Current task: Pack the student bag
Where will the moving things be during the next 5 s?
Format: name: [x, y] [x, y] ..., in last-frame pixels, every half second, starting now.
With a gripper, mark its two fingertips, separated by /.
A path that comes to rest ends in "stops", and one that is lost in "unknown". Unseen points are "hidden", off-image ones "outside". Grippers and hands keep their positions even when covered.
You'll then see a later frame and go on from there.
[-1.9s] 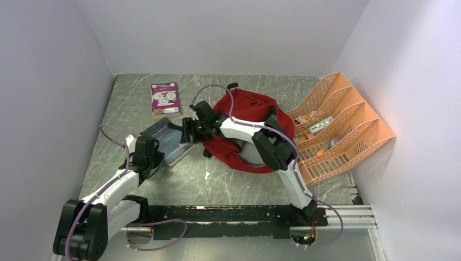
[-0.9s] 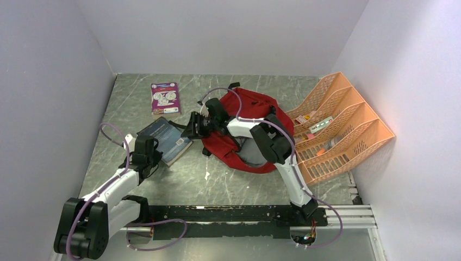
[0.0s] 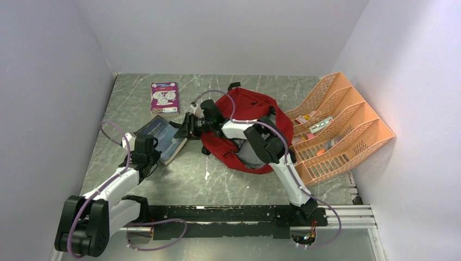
dark blue book: [161, 139] [160, 138] [161, 138] [170, 122] [205, 119] [222, 142] [222, 155] [221, 155] [222, 155] [222, 156] [224, 143]
robot's left gripper: [157, 155]/[157, 155] [158, 154]/[159, 153] [161, 154]/[161, 153] [159, 156]/[169, 147] [158, 119]/[173, 118] [193, 124]/[200, 141] [195, 131]/[199, 150] [198, 136]/[200, 154] [201, 152]/[201, 155] [201, 154]/[200, 157] [201, 145]/[201, 150]
robot's right gripper: [174, 138]/[178, 140] [170, 150]/[175, 151] [172, 147]/[175, 148] [176, 138]/[178, 137] [219, 124]/[221, 122] [239, 156]/[240, 153] [241, 166]/[241, 162] [245, 160]/[245, 155] [242, 152]/[243, 148] [238, 158]/[238, 145] [236, 153]/[236, 150]

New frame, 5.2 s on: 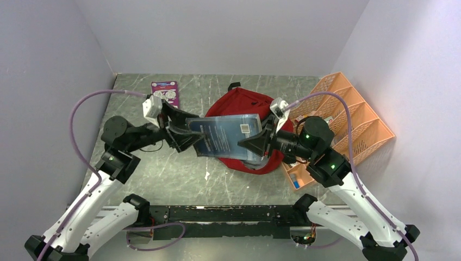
dark blue book: [225, 136] [276, 120] [294, 113] [301, 108] [308, 103] [312, 102] [316, 103] [309, 105] [292, 110] [264, 122] [228, 138]
red backpack: [246, 130] [246, 130] [246, 130] [246, 130] [246, 130] [246, 126] [238, 116] [207, 111] [190, 127] [181, 138] [181, 144]
robot's left gripper: [199, 118]/[204, 134] [196, 115]/[211, 124] [239, 129]/[254, 145] [240, 125]/[253, 140] [241, 125]/[246, 131] [242, 112]/[242, 113] [233, 84]/[233, 85] [182, 53]/[182, 53] [150, 70]/[151, 70] [161, 128]/[162, 128] [165, 136]/[166, 136]
robot's right gripper: [239, 140]/[241, 137] [279, 125]/[282, 126] [309, 108]/[312, 109] [314, 108]/[317, 109] [309, 110]/[312, 111] [311, 110]/[314, 112] [315, 111]/[318, 112] [309, 112]/[312, 113] [296, 115]/[299, 116] [271, 119]/[274, 120] [235, 141]/[237, 142]

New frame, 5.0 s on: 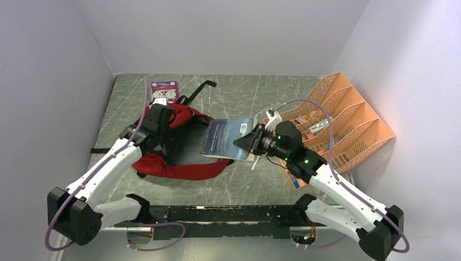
dark blue book: [228, 138] [217, 139] [207, 145] [195, 137] [186, 136] [181, 137] stops
robot's left gripper: [165, 136]/[165, 136] [172, 138]/[172, 138] [175, 136]/[175, 136] [179, 132]/[180, 132] [180, 128]/[181, 128] [180, 130]/[180, 130] [175, 131]/[176, 131] [172, 133]/[172, 133] stops
robot's right gripper: [235, 141]/[237, 142] [223, 141]/[225, 142] [214, 147]/[215, 148] [193, 138]/[195, 139] [181, 137]/[182, 137] [175, 136]/[177, 137] [181, 136]/[192, 141] [201, 131]/[216, 133] [226, 129]/[243, 130] [243, 137]/[260, 139] [244, 137]/[245, 137]

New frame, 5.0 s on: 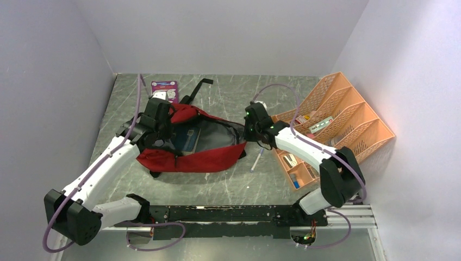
dark blue book: [182, 138] [189, 128] [173, 133] [160, 149] [160, 151] hidden hidden hidden hidden hidden hidden
red backpack: [188, 140] [189, 131] [174, 137] [165, 152] stops
purple book: [165, 99] [165, 99] [165, 99] [165, 99] [165, 99] [165, 99] [165, 98] [165, 97] [169, 97] [193, 96] [209, 97]
robot's left gripper: [169, 131]/[170, 131] [164, 114]/[164, 114] [143, 117]/[143, 117] [146, 139]/[146, 139] [148, 135]/[167, 134] [159, 114]/[174, 112] [150, 95]/[165, 91] [147, 102]/[161, 98] [158, 101]/[165, 99] [181, 101]/[184, 101] [197, 102]/[199, 102]
robot's right gripper: [244, 136]/[245, 136] [237, 103]/[237, 103] [211, 110]/[211, 110] [205, 129]/[206, 129] [206, 125]/[217, 122] [200, 103]/[210, 102] [185, 101]/[195, 101] [184, 104]/[195, 105] [185, 103]/[195, 105] [197, 99]/[208, 101] [211, 99]/[222, 102]

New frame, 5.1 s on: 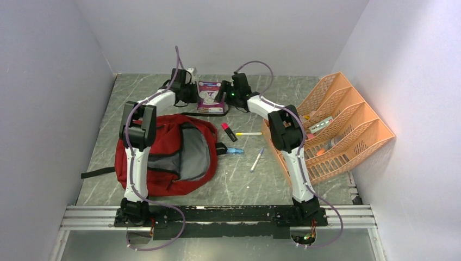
purple book: [211, 97] [224, 101] [226, 102] [224, 100] [222, 100] [225, 102] [232, 105] [232, 105] [233, 105] [233, 105] [230, 104]
robot's left gripper: [201, 102]/[203, 102] [215, 106]/[217, 106] [215, 106]/[216, 106] [213, 104]/[215, 104] [211, 102]/[213, 102] [216, 107]/[217, 107] [213, 117]/[224, 117] [219, 123]/[226, 122] [222, 124]/[222, 124] stops
robot's right gripper: [216, 99]/[228, 103] [233, 99]/[244, 104] [230, 103]/[238, 108] [230, 102]/[234, 108] [227, 102]/[231, 110] [231, 102]/[239, 108] [236, 104]/[246, 110] [235, 108]/[245, 114] [237, 113]/[248, 118] [237, 114]/[248, 120] [239, 108]/[245, 115]

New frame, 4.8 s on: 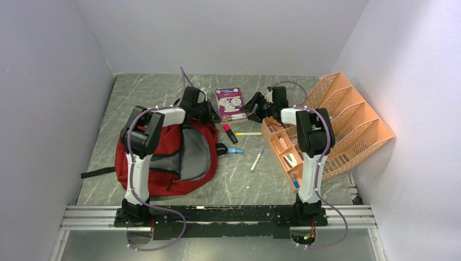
purple book: [231, 105] [226, 103] [225, 104] [218, 103] [213, 104] [213, 103] [216, 103] [219, 100] [222, 98] [221, 110] [223, 125]
robot's left gripper: [222, 124]/[222, 124] [221, 124]/[222, 124] [221, 124]/[222, 124] [221, 126]/[221, 126] [222, 129]/[222, 129] [222, 128]/[222, 128] [222, 128]/[222, 128] [207, 107]/[216, 106] [173, 102]/[191, 104] [171, 112]/[186, 121] [189, 121]/[195, 136]
robot's right gripper: [239, 111]/[246, 118] [238, 103]/[242, 109] [236, 104]/[241, 108] [229, 99]/[232, 101] [225, 102]/[228, 103] [217, 119]/[220, 121] [217, 117]/[219, 119] [225, 100]/[228, 101] [236, 104]/[239, 103] [239, 134]/[239, 131] [243, 145]/[242, 141]

